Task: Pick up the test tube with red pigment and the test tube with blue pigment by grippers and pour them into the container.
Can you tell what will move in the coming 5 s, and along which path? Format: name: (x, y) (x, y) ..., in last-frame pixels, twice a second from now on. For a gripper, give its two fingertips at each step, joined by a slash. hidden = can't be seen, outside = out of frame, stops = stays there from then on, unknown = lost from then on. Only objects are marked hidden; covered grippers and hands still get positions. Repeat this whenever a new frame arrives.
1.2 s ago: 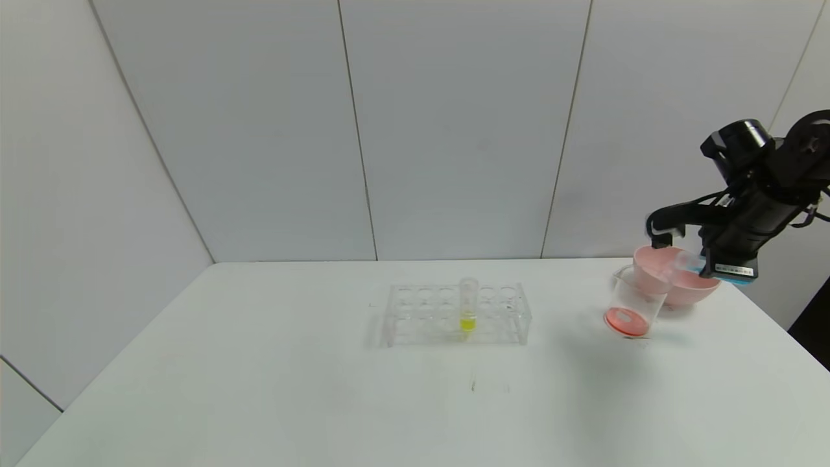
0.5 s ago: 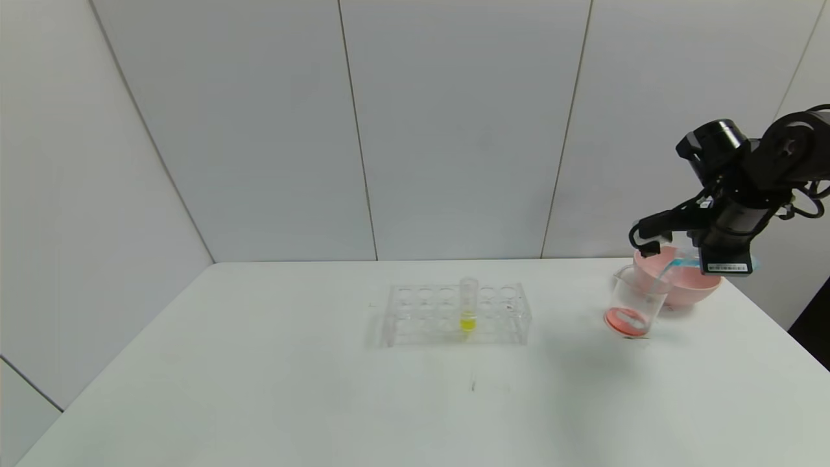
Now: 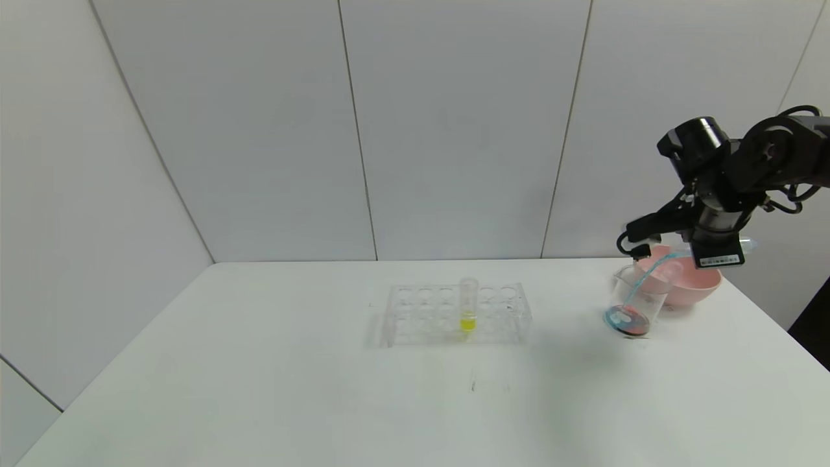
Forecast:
test tube with blue pigment: (709, 248) (708, 237) (708, 229) (708, 227) (710, 228) (718, 242) (730, 255) (745, 237) (768, 218) (742, 225) (709, 236)
robot's right gripper: (703, 254)/(699, 240) (700, 245)/(695, 230) (702, 236)/(696, 222) (701, 235)/(695, 221) (703, 232)/(697, 218) (710, 248)/(708, 233) (726, 265)/(731, 253) (742, 235)/(755, 229) (768, 209)/(785, 209) (745, 208)/(762, 209) (708, 226)/(722, 226)

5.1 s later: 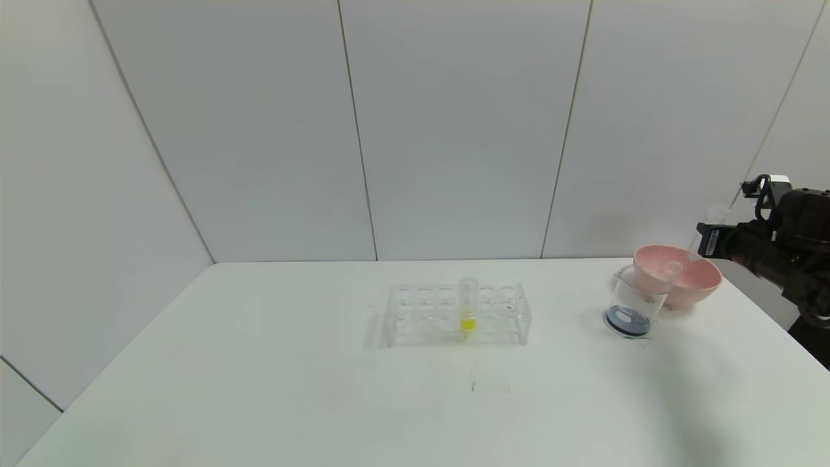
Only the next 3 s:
test tube with blue pigment: (704, 237) (687, 252) (678, 273) (672, 278) stops
robot's right gripper: (705, 227)/(720, 227) (692, 232)/(709, 233) (678, 230)/(719, 234) (653, 227)/(705, 229) (706, 227)/(774, 231) outside outside

